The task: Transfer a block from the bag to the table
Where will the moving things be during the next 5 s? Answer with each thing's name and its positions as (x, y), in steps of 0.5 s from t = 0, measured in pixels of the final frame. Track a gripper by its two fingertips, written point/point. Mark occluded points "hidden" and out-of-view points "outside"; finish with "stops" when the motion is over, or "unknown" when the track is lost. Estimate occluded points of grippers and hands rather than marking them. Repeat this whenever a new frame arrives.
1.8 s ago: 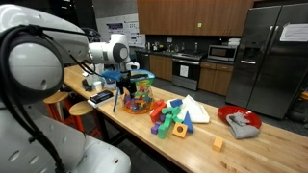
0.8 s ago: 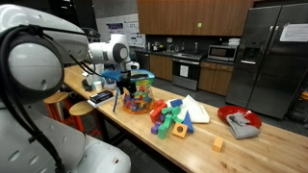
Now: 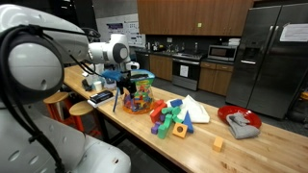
gripper: (133, 99)/(123, 95) (133, 99)/(123, 95) (133, 99)/(123, 95) (135, 89)/(125, 86) (142, 77)/(132, 76) (146, 69)/(136, 69) (140, 73)/(130, 72) (136, 79)/(127, 79) (136, 85)/(127, 85) (135, 92)/(125, 90) (134, 95)/(124, 94)

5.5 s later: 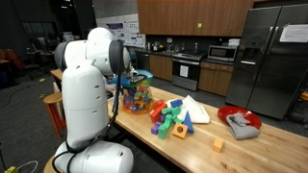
gripper: (133, 97)/(124, 95) (131, 97)/(126, 96) (132, 95)/(129, 95) (135, 89)/(135, 89) (139, 86)/(136, 86) (140, 86)/(134, 86) (139, 87)/(129, 88) (136, 91)/(126, 91) (134, 92)/(124, 92) (132, 95)/(122, 94) (131, 97)/(122, 95)

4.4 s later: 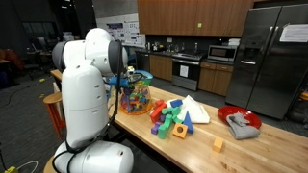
purple block: (131, 101) (131, 101) (131, 101) (131, 101) (132, 100) (133, 98) (135, 94) (137, 87) (141, 72) (148, 65) (156, 65)
gripper: (132, 95)/(122, 94) (131, 96)/(122, 95) (132, 98)/(122, 96) (132, 98)/(123, 96) (132, 98)/(125, 96) (132, 98)/(125, 95) (133, 97)/(126, 95) (141, 85)/(133, 84) (146, 70)/(139, 71) (153, 64)/(146, 64) (163, 63)/(155, 64)

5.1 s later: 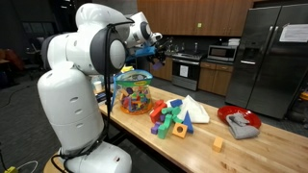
purple block: (158, 65) (155, 75) (151, 87) (152, 97) (155, 105) stops
gripper: (164, 66)/(156, 67) (160, 75)/(153, 77) (157, 86)/(149, 88) (158, 98)/(151, 99) (161, 107)/(153, 107) stops

